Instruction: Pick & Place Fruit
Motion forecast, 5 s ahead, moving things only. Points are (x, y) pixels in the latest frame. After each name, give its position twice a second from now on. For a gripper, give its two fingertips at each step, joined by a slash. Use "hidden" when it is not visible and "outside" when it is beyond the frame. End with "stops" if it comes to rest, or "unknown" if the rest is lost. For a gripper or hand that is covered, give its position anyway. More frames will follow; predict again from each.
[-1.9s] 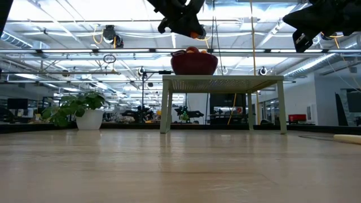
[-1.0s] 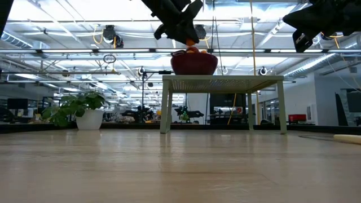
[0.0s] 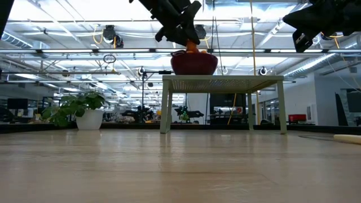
orange fruit: (191, 46) (202, 50) stops
robot's left gripper: (193, 46)/(200, 43) (193, 45)/(201, 41) (192, 32)/(201, 26) (185, 10)/(190, 3) (185, 2)/outside (173, 34)/(174, 33) (122, 44)/(123, 43) (98, 41)/(98, 40) (85, 28)/(84, 27) (77, 32)/(77, 31) (77, 34)/(76, 33)
robot's right gripper: (284, 20)/(284, 20) (284, 20)/(284, 20) (284, 20)/(284, 20) (286, 22)/(286, 22) (288, 19)/(288, 19) (285, 3)/(285, 3) (273, 11)/(273, 11) (281, 8)/(281, 8) (301, 43)/(301, 43) (360, 84)/(360, 84) outside

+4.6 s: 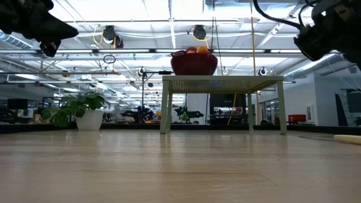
robot's left gripper: (77, 33)/(76, 31) (77, 34)/(76, 33) (77, 33)/(77, 33) (77, 34)/(76, 33) (77, 34)/(76, 33) (77, 34)/(76, 33) (77, 34)/(76, 34) (75, 39)/(75, 39) stops
robot's right gripper: outside outside outside outside (355, 116)/outside (349, 114)/outside (337, 95)/outside (347, 92)/outside (350, 129)/outside stops

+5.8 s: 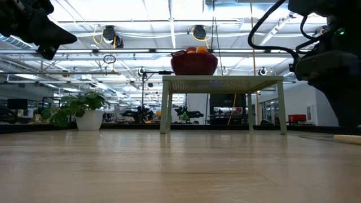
knife with pale handle: (337, 139) (337, 139) (337, 139) (334, 138) (329, 136) (326, 112) (317, 91) (288, 51) (259, 11) (254, 8) (255, 14)
robot's right gripper: (346, 131)/outside (357, 151)/outside outside outside outside outside (358, 89)/outside (300, 47)/(305, 56) (263, 5)/(266, 15) (264, 13)/(266, 20) (262, 12)/(264, 18)

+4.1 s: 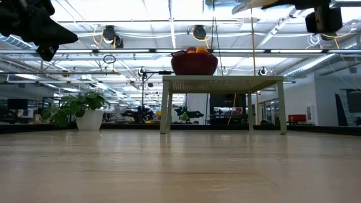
knife with pale handle: (253, 3) (254, 9) (256, 15) (255, 19) (257, 11) (252, 24) (249, 45) (248, 63) (247, 71) (249, 73) (248, 74)
robot's right gripper: outside/(263, 8) (264, 13)/(266, 19) (261, 13)/(263, 19) (255, 17)/(257, 22) (255, 9)/(257, 13) (254, 26)/(257, 29) (251, 46)/(255, 48) (249, 65)/(253, 66) (248, 72)/(252, 73) (249, 76)/(254, 78) (245, 78)/(250, 79)

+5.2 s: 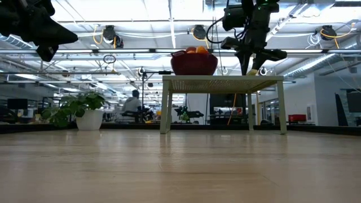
robot's left gripper: (77, 39)/(76, 37) (77, 39)/(76, 37) (77, 39)/(76, 37) (77, 39)/(76, 37) (77, 39)/(76, 37) (81, 22)/(80, 20) (80, 20)/(79, 19) (80, 20)/(79, 19) (81, 21)/(80, 19) (81, 21)/(80, 19) (82, 25)/(81, 24)
robot's right gripper: (245, 78)/(251, 79) (243, 77)/(253, 79) (244, 62)/(252, 65) (250, 44)/(250, 45) (253, 39)/(253, 39) (270, 33)/(270, 33) (272, 30)/(272, 30) (279, 17)/(279, 18) (284, 5)/(284, 5) (288, 16)/(288, 17) (290, 27)/(290, 27)

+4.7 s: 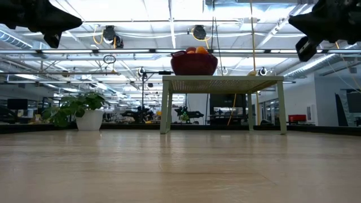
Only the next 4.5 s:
robot's left gripper: (81, 22)/(81, 21) (85, 33)/(85, 32) (85, 49)/(85, 48) stops
robot's right gripper: (290, 21)/(289, 21) (291, 27)/(291, 27) (286, 42)/(286, 42) (286, 49)/(285, 49) stops

